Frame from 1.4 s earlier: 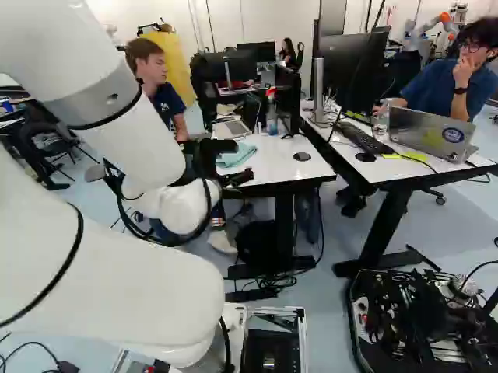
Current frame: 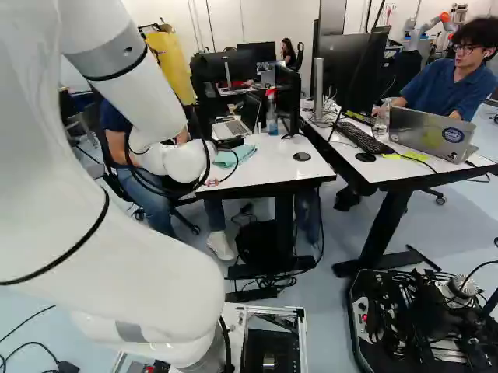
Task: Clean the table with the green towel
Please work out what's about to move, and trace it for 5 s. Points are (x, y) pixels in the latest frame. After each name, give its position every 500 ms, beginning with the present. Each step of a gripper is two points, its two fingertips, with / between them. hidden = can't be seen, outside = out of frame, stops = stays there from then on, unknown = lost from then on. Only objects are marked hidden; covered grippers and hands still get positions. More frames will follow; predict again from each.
robot's right gripper: (208, 142)/(240, 140) (208, 136)/(239, 135) (209, 133)/(239, 134) (208, 130)/(237, 133) (210, 129)/(237, 134) (213, 133)/(239, 138) (215, 139)/(240, 145) (217, 146)/(241, 151) (217, 146)/(241, 151) (228, 149)/(232, 150) (227, 149)/(232, 150)

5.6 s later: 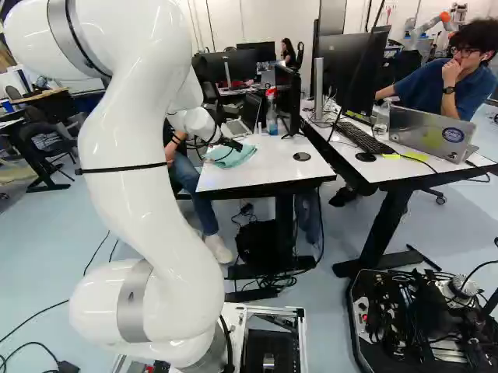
green towel: (230, 155) (230, 155) (229, 155) (227, 153) (226, 153) (226, 150) (227, 144) (228, 139) (234, 139) (244, 141) (255, 143)
robot's right gripper: (217, 146)/(241, 151) (217, 149)/(241, 154) (218, 150)/(241, 155) (227, 153)/(234, 154) (229, 150)/(231, 151) (228, 144)/(230, 144) (226, 137)/(229, 137) (226, 130)/(229, 131) (234, 132)/(236, 132) (243, 133)/(246, 134) (254, 134)/(256, 135)

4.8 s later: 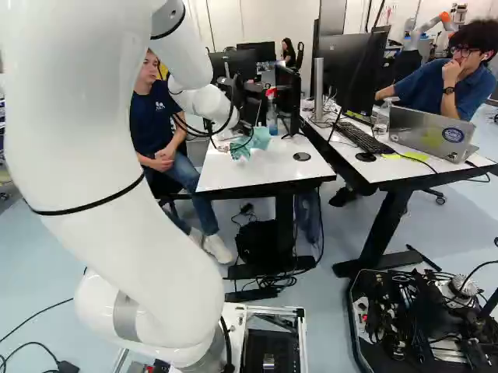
green towel: (251, 142) (261, 143) (272, 144) (278, 147) (278, 154) (277, 158) (277, 159) (277, 159) (276, 159) (277, 160) (280, 159)
robot's right gripper: (250, 134)/(252, 135) (261, 135)/(263, 135) (273, 135)/(275, 136) (279, 138)/(281, 138) (279, 145)/(281, 146) (279, 153)/(281, 154) (279, 156)/(281, 156) (279, 156)/(281, 157) (278, 158)/(280, 159) (278, 159)/(280, 160) (284, 158)/(286, 159)

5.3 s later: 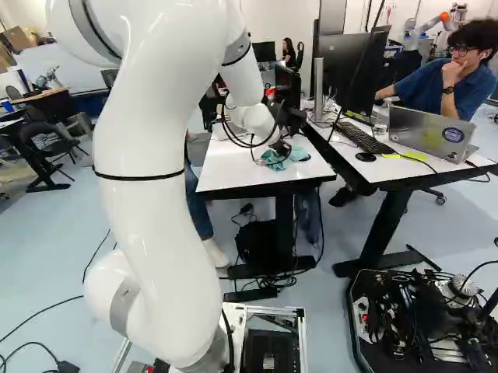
green towel: (283, 157) (278, 152) (271, 155) (264, 157) (269, 161) (278, 165) (289, 166) (289, 161) (281, 158) (272, 156) (266, 158)
robot's right gripper: (287, 156)/(289, 157) (280, 152)/(282, 153) (269, 152)/(272, 153) (266, 156)/(268, 157) (273, 161)/(275, 161) (282, 165)/(285, 166) (294, 166)/(296, 167) (293, 160)/(296, 161) (286, 155)/(288, 156) (276, 153)/(278, 154) (269, 157)/(271, 158)

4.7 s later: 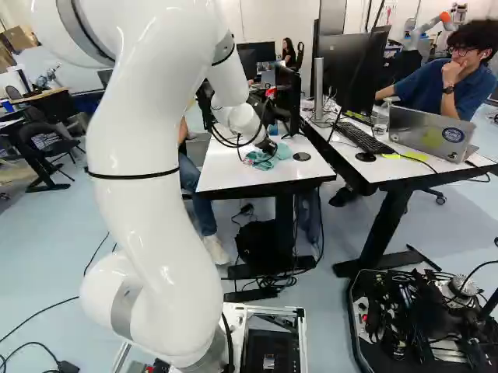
green towel: (268, 155) (265, 160) (275, 164) (286, 164) (285, 160) (278, 156) (267, 156) (263, 160) (266, 163) stops
robot's right gripper: (273, 154)/(275, 155) (269, 160)/(271, 160) (279, 163)/(281, 164) (290, 163)/(292, 165) (291, 159)/(293, 160) (282, 155)/(284, 156) (272, 154)/(274, 155) (266, 159)/(269, 160) (271, 163)/(274, 164) (271, 159)/(273, 160) (266, 157)/(269, 158)

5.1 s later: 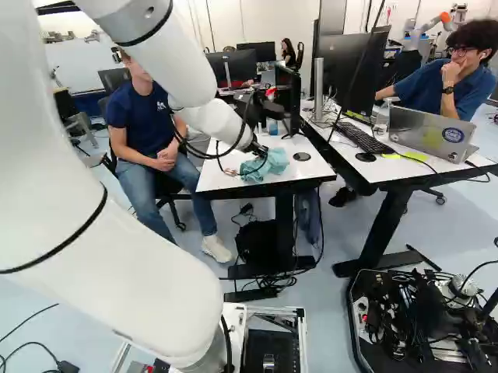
green towel: (265, 165) (264, 166) (264, 166) (262, 165) (257, 163) (249, 157) (243, 153) (237, 148) (230, 145) (223, 144) (225, 149)
robot's right gripper: (265, 157)/(268, 158) (264, 158)/(267, 159) (264, 158)/(267, 159) (264, 158)/(267, 159) (259, 154)/(261, 155) (250, 149)/(252, 150) (244, 144)/(247, 145) (238, 140)/(240, 141) (230, 137)/(232, 138) (224, 135)/(226, 136) (216, 134)/(233, 137)

